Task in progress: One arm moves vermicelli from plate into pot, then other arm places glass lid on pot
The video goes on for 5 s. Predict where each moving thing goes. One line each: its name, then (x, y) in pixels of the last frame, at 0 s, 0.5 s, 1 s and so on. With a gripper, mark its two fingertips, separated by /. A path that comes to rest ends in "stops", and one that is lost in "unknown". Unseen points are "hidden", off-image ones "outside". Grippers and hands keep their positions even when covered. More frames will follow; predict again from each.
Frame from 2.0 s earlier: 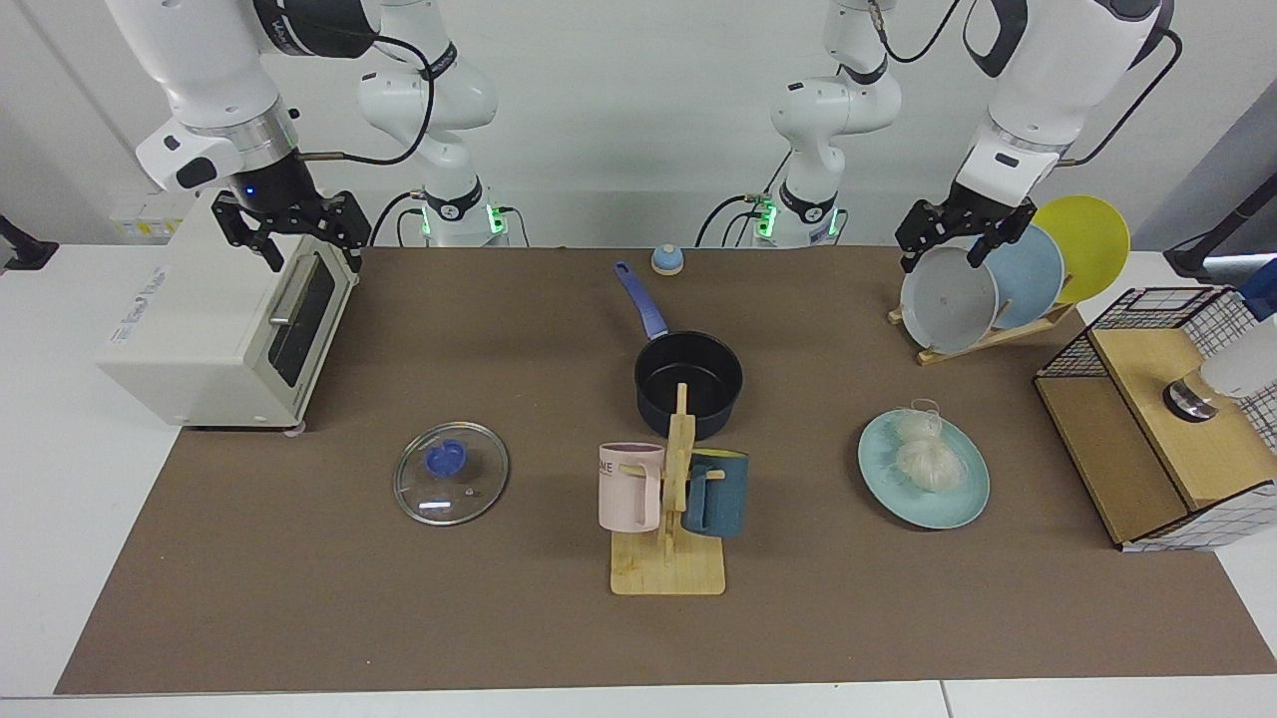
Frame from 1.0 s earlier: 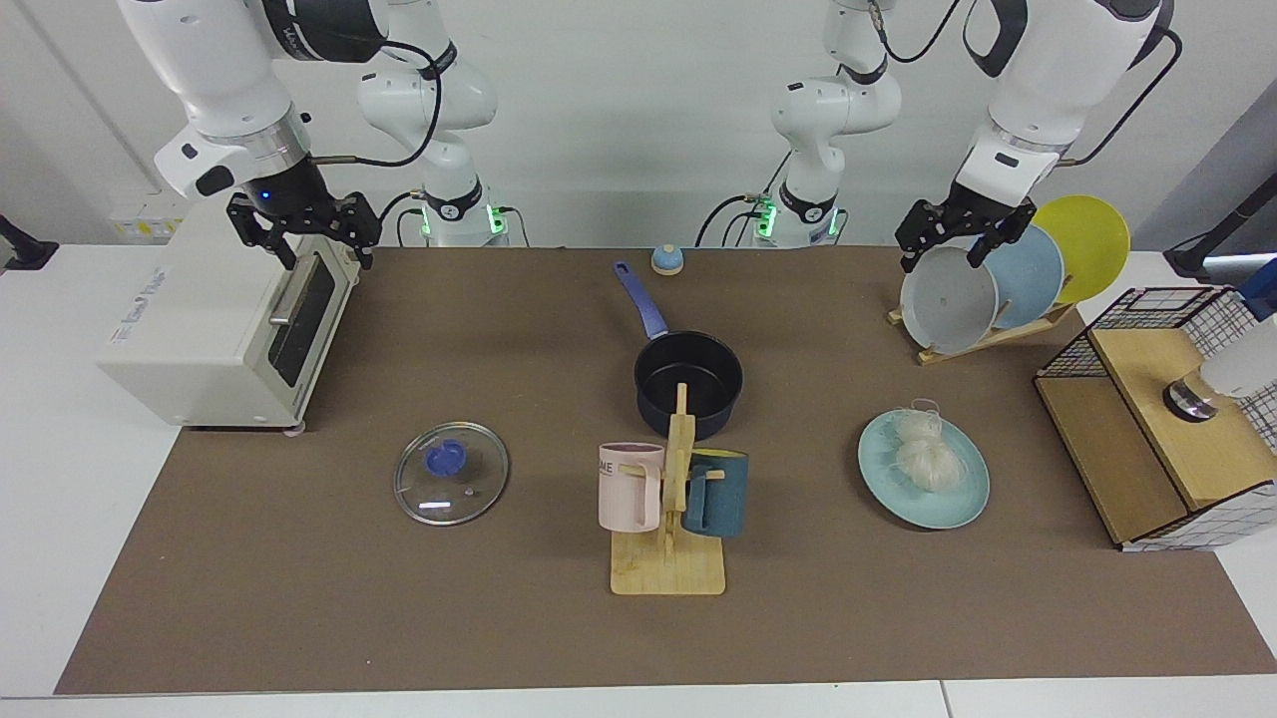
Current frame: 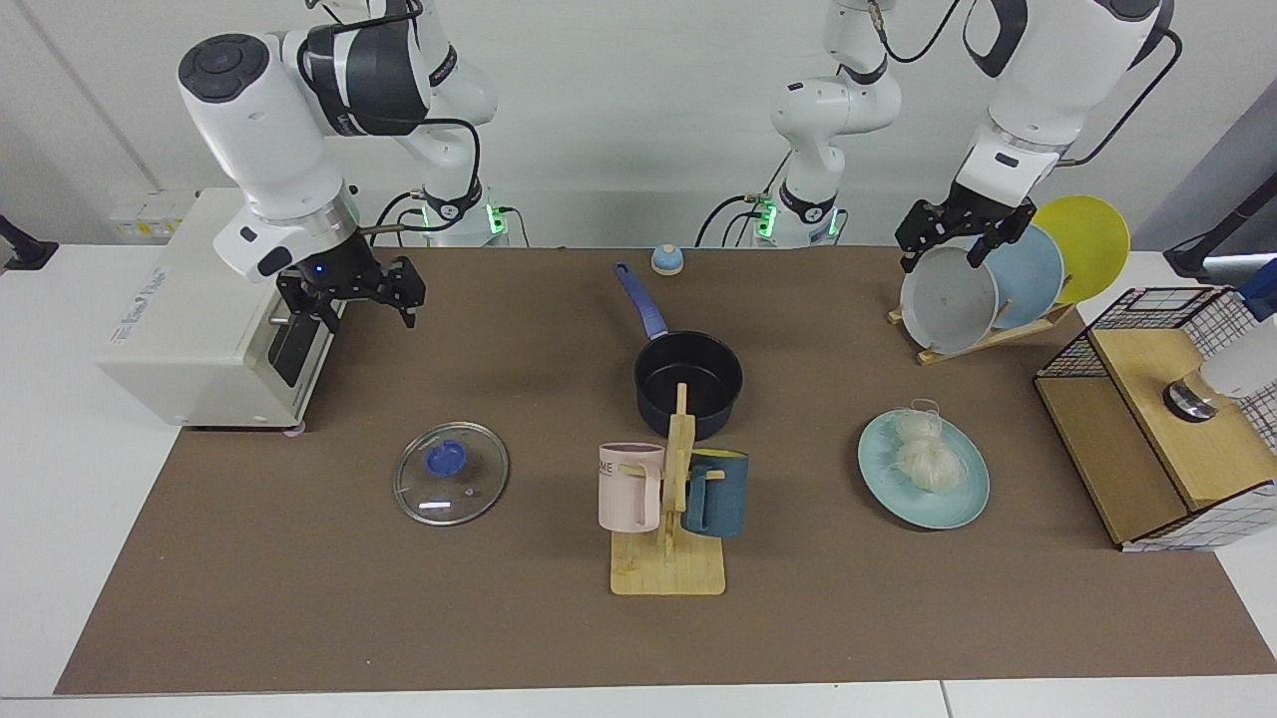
glass lid with blue knob: (451, 473) (451, 473) (451, 473) (451, 473) (451, 472) (453, 466) (445, 445) (429, 409) (427, 399) stops
white vermicelli bundle: (926, 455) (926, 455) (926, 455) (928, 457) (932, 452) (945, 420) (862, 367) (747, 349) (720, 360) (699, 373) (692, 380)
robot's left gripper: (920, 280)/(982, 275) (961, 395)/(1015, 386) (923, 463)/(972, 451) (897, 466)/(946, 455) (905, 460)/(932, 453) (924, 422)/(946, 413) (804, 351)/(829, 343) (715, 347)/(740, 343) (686, 363)/(709, 361) (671, 372)/(693, 369) (669, 381)/(715, 374)
robot's right gripper: (367, 399)/(435, 393) (390, 457)/(454, 451) (417, 476)/(477, 471) (422, 471)/(481, 465) (421, 470)/(479, 463) (444, 465)/(471, 461) (432, 446)/(461, 442) (414, 394)/(446, 390) (415, 394)/(446, 390) (417, 393)/(448, 389) (416, 382)/(446, 378)

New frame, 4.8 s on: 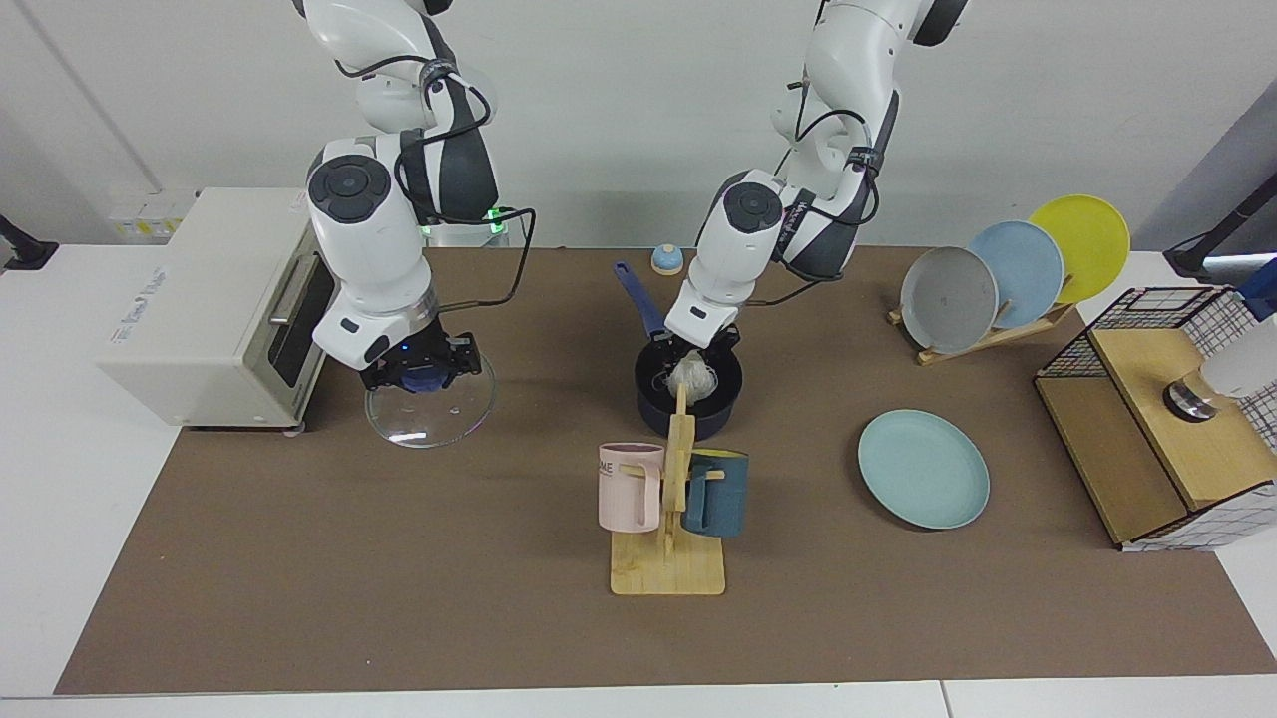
glass lid with blue knob: (429, 399) (434, 377) (487, 354) (610, 338) (667, 350) (688, 365) stops
robot's left gripper: (669, 380)/(703, 375) (701, 380)/(752, 368) (829, 337)/(887, 325) (941, 295)/(1000, 287) (905, 281)/(968, 278) (917, 274)/(979, 269) stops
robot's right gripper: (418, 391)/(448, 387) (427, 364)/(457, 359) (537, 332)/(565, 330) (616, 330)/(642, 332) (672, 349)/(698, 352) (675, 366)/(701, 369) (676, 370)/(701, 373) (678, 371)/(703, 374) (679, 372)/(704, 375) (678, 373)/(703, 376) (660, 372)/(714, 379)

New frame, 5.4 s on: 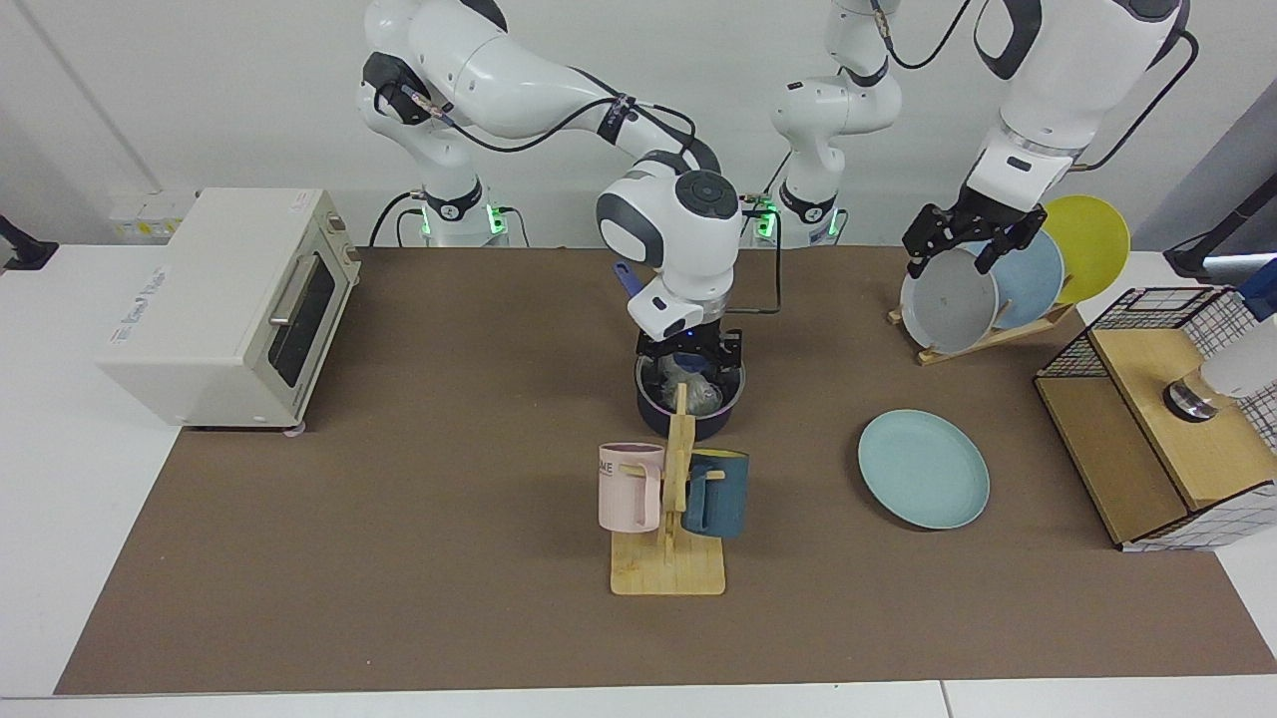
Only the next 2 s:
robot's right gripper: (662, 358)/(719, 367) (608, 354)/(672, 358) (431, 368)/(505, 365) (289, 321)/(370, 320) (247, 263)/(326, 263)

